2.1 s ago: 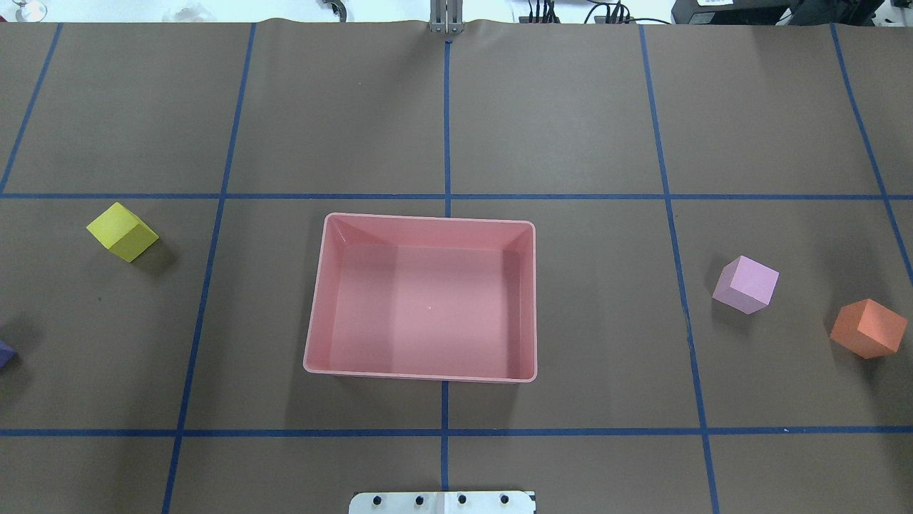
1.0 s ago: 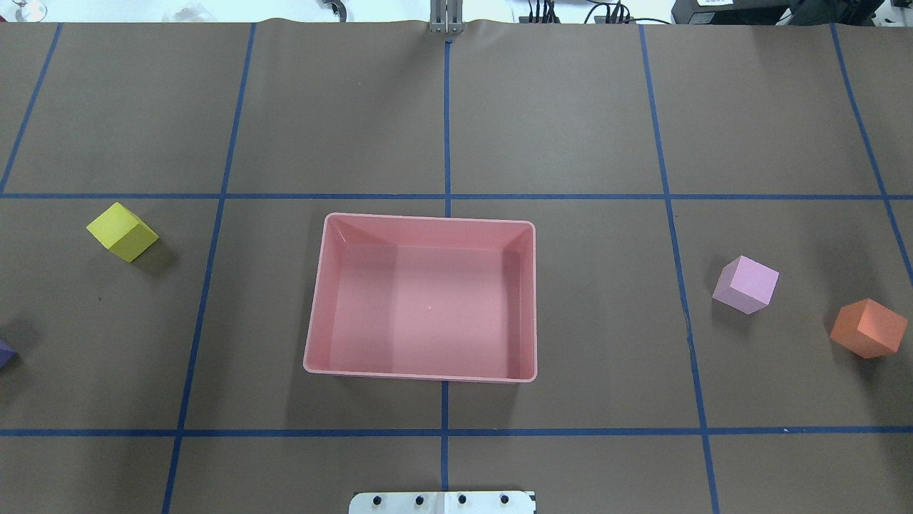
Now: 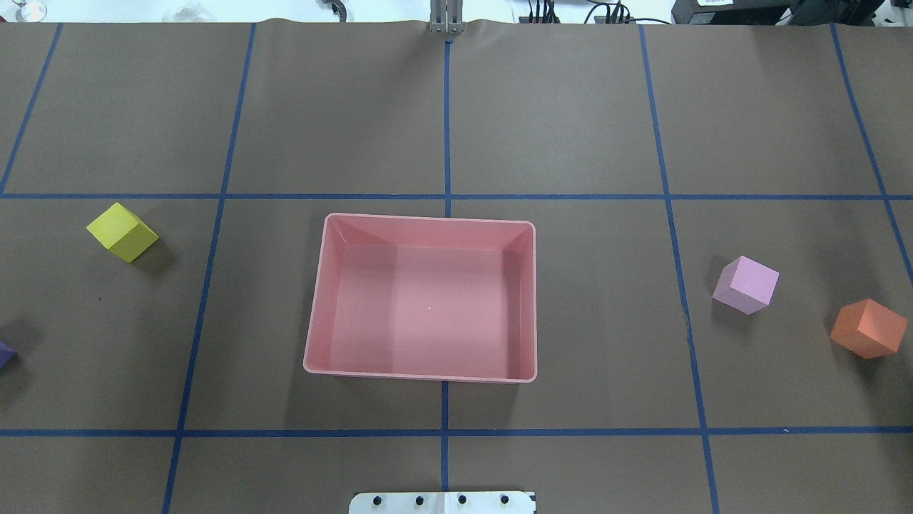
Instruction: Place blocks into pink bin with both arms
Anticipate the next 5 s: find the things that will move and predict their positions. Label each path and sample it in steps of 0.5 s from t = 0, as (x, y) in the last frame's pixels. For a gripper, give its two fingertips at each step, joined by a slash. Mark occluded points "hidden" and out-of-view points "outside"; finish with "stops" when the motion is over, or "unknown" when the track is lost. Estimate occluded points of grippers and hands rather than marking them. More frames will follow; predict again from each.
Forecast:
yellow block: (123, 231) (123, 231) (123, 231) (123, 231) (123, 231) (123, 231) (123, 231) (123, 232) (126, 233) (132, 233) (156, 215)
robot's left gripper: outside (8, 184)/(43, 217) (91, 207)/(125, 237) (108, 218)/(141, 245) (105, 217)/(139, 244) (87, 202)/(123, 228) (84, 199)/(122, 224) (90, 206)/(128, 230) (101, 219)/(138, 244) (114, 229)/(146, 251) (138, 213)/(161, 230)

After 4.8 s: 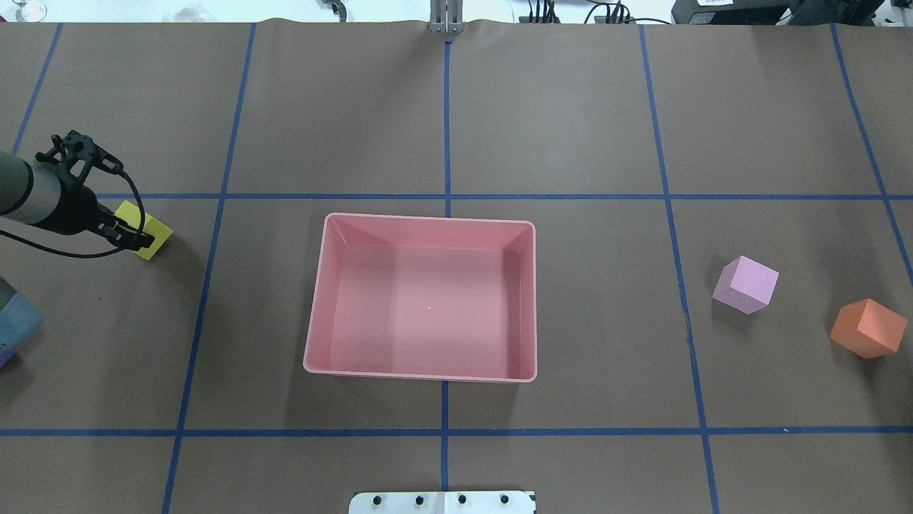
yellow block: (140, 230) (173, 198) (278, 214) (369, 269) (447, 329) (461, 338) stops
light pink block: (746, 284) (746, 284) (746, 284) (746, 284) (746, 284) (746, 284) (746, 284) (746, 284) (743, 279) (736, 272) (661, 260)
robot's left gripper: (127, 225)/(151, 242) (156, 195)/(183, 211) (258, 202)/(291, 212) (350, 262)/(386, 274) (333, 239)/(390, 266) (253, 176)/(304, 212) (240, 169)/(289, 207) (240, 170)/(289, 207) (239, 171)/(289, 208) (238, 168)/(288, 205) (199, 149)/(245, 189)
robot's right gripper: outside outside outside (877, 228)/outside (809, 239)/(848, 215) (760, 275)/(792, 241) (758, 290)/(787, 252) (750, 299)/(779, 261) (733, 295)/(761, 259) (727, 286)/(746, 264) (673, 261)/(701, 250)

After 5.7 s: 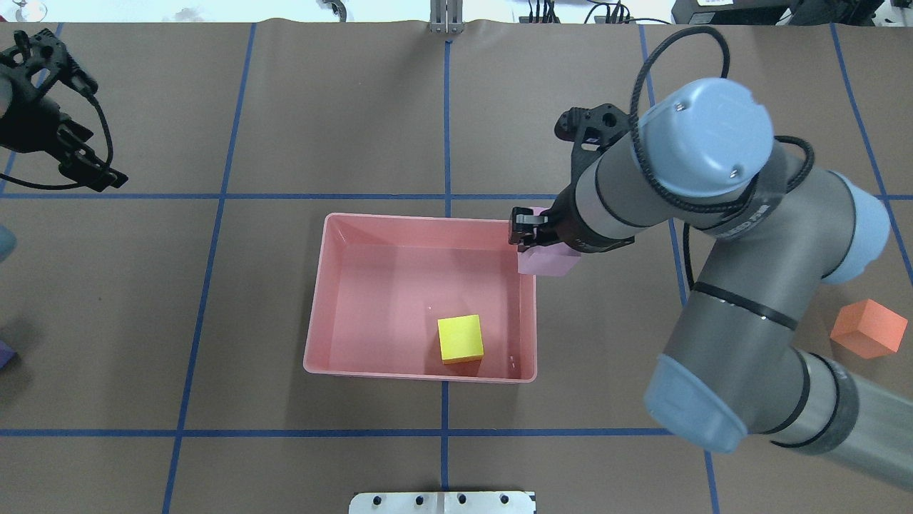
light pink block: (549, 243) (493, 268) (486, 271) stops
purple block: (3, 353) (3, 353) (3, 353) (3, 353) (3, 353) (3, 353) (3, 353) (3, 353) (3, 353) (38, 323) (78, 290)
robot's left gripper: (88, 140)/(121, 182) (49, 157)/(77, 200) outside/(14, 268) outside outside outside outside outside outside outside/(6, 355) (37, 300)/(61, 318)
robot's right gripper: (520, 247)/(561, 250) (450, 262)/(510, 270) (477, 249)/(545, 251) (560, 200)/(630, 194) (632, 178)/(701, 165) (733, 159)/(800, 140) (797, 163)/(862, 140) (809, 167)/(875, 144) (811, 168)/(876, 145) (814, 171)/(879, 148) (836, 182)/(898, 154)

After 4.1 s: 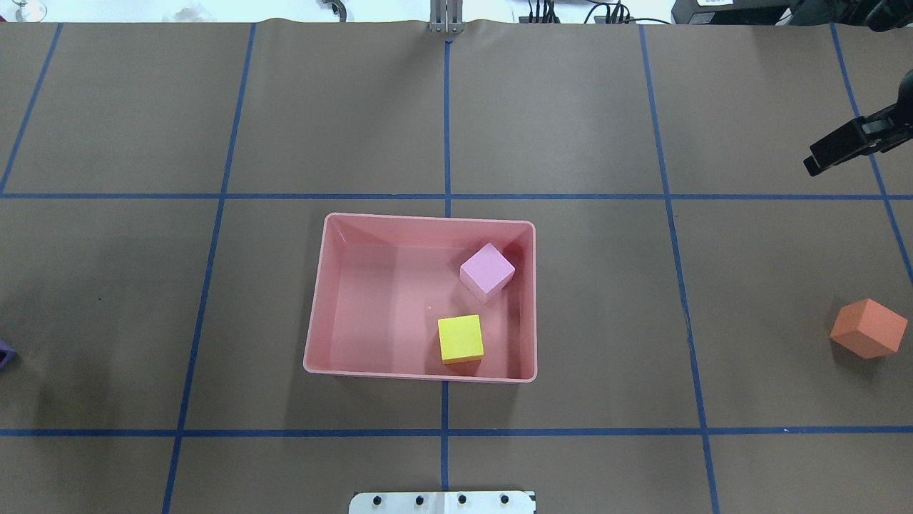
purple block: (3, 353) (43, 319) (83, 286) (168, 246) (291, 227) (394, 254) (427, 263) stops
orange block: (867, 328) (867, 328) (867, 328) (867, 328) (867, 328) (867, 328) (867, 328) (867, 328) (867, 328) (867, 328) (852, 317)
robot's left gripper: outside outside/(8, 354) (50, 290)/(75, 308) (165, 209)/(199, 222) (296, 210)/(335, 219) (354, 225)/(412, 238) (358, 227)/(420, 241) (359, 228)/(421, 242) (358, 229)/(420, 243) (356, 229)/(417, 244) (321, 214)/(379, 237)
robot's right gripper: (811, 168)/(877, 146) (815, 172)/(879, 149) (840, 183)/(902, 156) (871, 200)/outside (900, 232)/outside outside (899, 300)/outside (876, 329)/(906, 291) (873, 338)/(903, 302) (865, 350)/(892, 315) (856, 340)/(875, 317)

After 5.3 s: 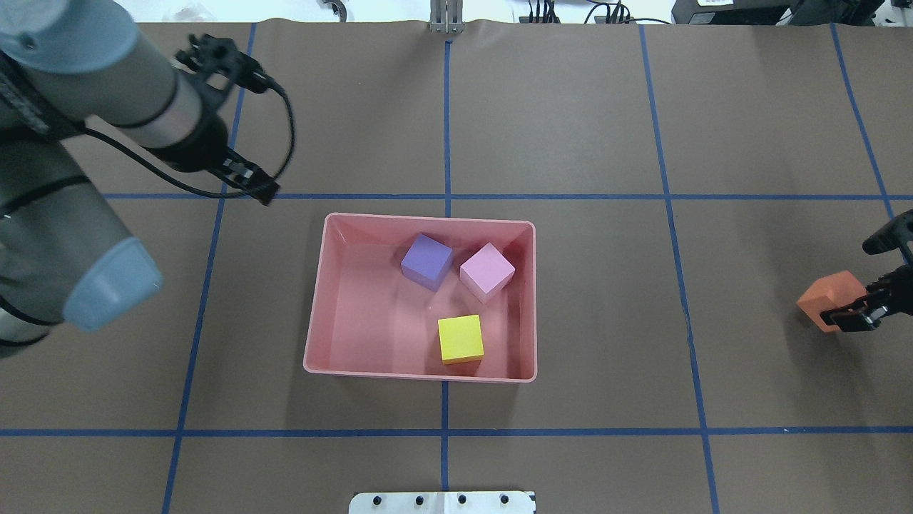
orange block: (835, 301) (770, 249) (654, 241) (531, 239) (419, 266) (355, 330) stops
robot's left gripper: (222, 170)/(274, 201) (44, 134)/(97, 168) outside outside outside outside outside outside outside stops
robot's right gripper: (828, 319)/(851, 300) (757, 264)/(786, 255) (666, 229)/(702, 227) (510, 244)/(552, 248) (389, 260)/(443, 267) (387, 253)/(457, 260) (498, 177)/(570, 177) (680, 119)/(746, 105) (850, 121)/outside outside outside

